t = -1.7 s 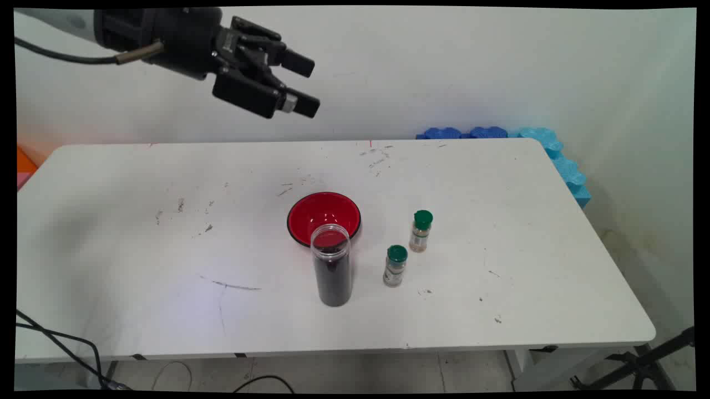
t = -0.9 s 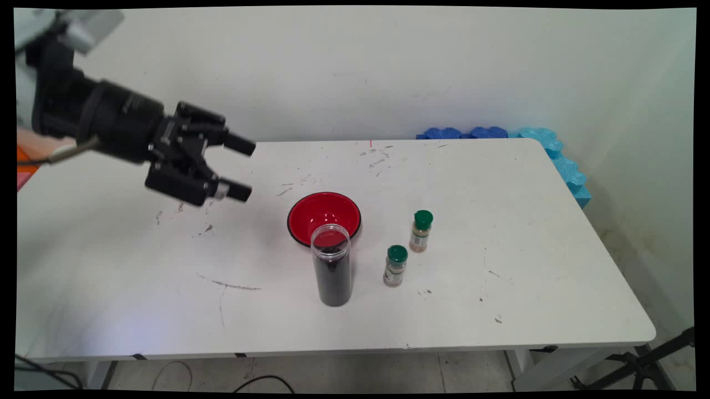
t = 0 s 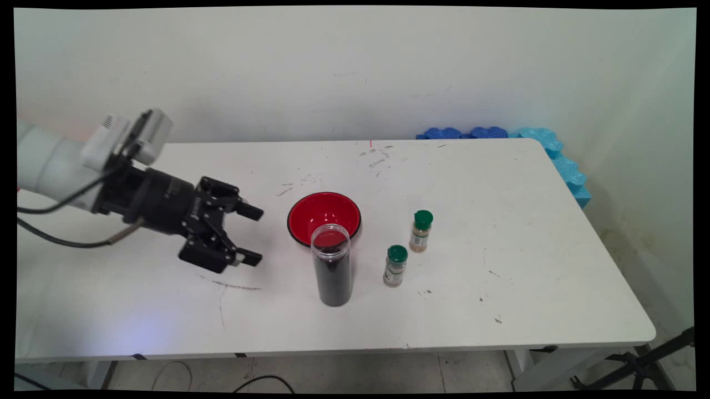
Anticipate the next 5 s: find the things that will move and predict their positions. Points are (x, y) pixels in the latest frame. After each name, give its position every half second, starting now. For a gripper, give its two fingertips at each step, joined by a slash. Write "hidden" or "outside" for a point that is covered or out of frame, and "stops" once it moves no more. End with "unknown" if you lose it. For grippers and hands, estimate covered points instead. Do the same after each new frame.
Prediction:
clear jar of black grains: (332, 265) (332, 265) (332, 265) (332, 265) (332, 265) (328, 262) (309, 249) (292, 226) (289, 203) (288, 195) (289, 195)
black two-finger gripper: (261, 260)/(262, 215) (296, 270)/(292, 226) (317, 275)/(312, 232) (333, 280)/(327, 237) (341, 279)/(335, 241) (339, 273)/(334, 242) (320, 262)/(314, 228) (302, 240)/(298, 204) (300, 214)/(296, 176) (301, 206)/(296, 170) (302, 204)/(299, 179)

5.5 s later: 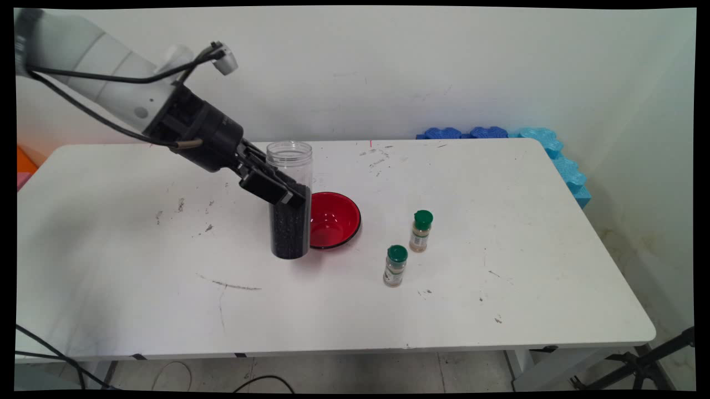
clear jar of black grains: (290, 199) (291, 210) (293, 221) (295, 232) (305, 231) (315, 231) (324, 229) (333, 228) (344, 226) (356, 222) (357, 212)
black two-finger gripper: (304, 202)/(301, 188) (306, 210)/(301, 200) (308, 218)/(301, 212) (310, 225)/(302, 223) (319, 220)/(303, 223) (329, 214)/(304, 223) (337, 209)/(307, 222) (345, 203)/(312, 222) (354, 199)/(320, 223) (361, 195)/(330, 222) (360, 187)/(332, 216)

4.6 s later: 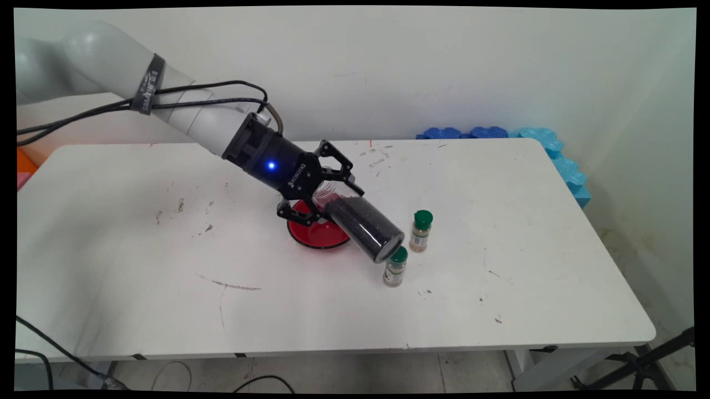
clear jar of black grains: (358, 221) (356, 210) (355, 197) (357, 187) (362, 180) (363, 177) (366, 175) (368, 172) (371, 168) stops
black two-finger gripper: (363, 194)/(332, 222) (360, 185)/(332, 215) (358, 174)/(334, 208) (358, 164)/(339, 201) (360, 158)/(345, 196) (361, 156)/(348, 194) (362, 154)/(352, 193) (364, 152)/(356, 190) (366, 150)/(359, 186) stops

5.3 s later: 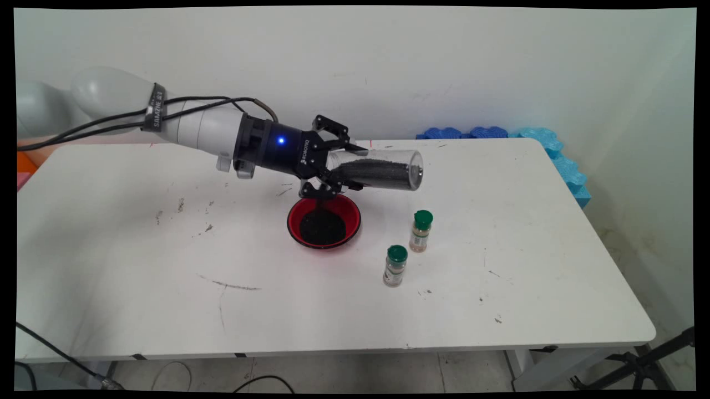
clear jar of black grains: (373, 170) (370, 172) (368, 174) (363, 167) (355, 154) (348, 142) (343, 136) (341, 137) (342, 138) (341, 142) (340, 148)
black two-finger gripper: (368, 151)/(362, 187) (367, 150)/(357, 185) (366, 150)/(351, 184) (365, 144)/(348, 172) (363, 134)/(345, 155) (361, 125)/(346, 138) (359, 126)/(348, 127) (357, 136)/(350, 123) (355, 148)/(350, 123) (353, 156)/(351, 126) (350, 163)/(350, 132)

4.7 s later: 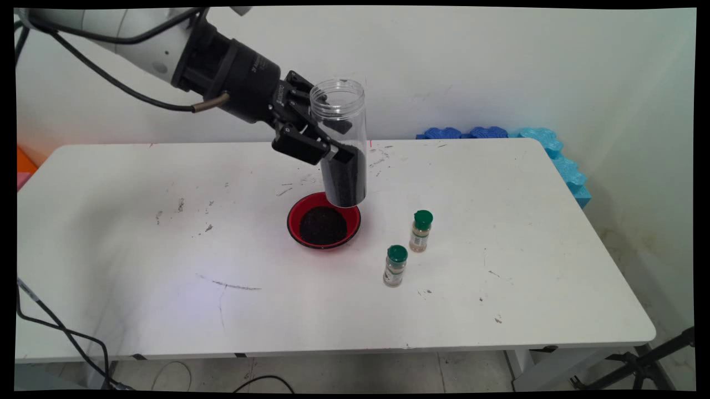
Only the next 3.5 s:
clear jar of black grains: (341, 143) (340, 150) (341, 172) (343, 205) (343, 235) (341, 252) (340, 262) (339, 265)
black two-finger gripper: (352, 158)/(351, 127) (350, 166)/(350, 135) (351, 187)/(350, 156) (354, 220)/(351, 190) (354, 249)/(350, 219) (353, 266)/(348, 235) (351, 276)/(346, 245) (349, 279)/(344, 248)

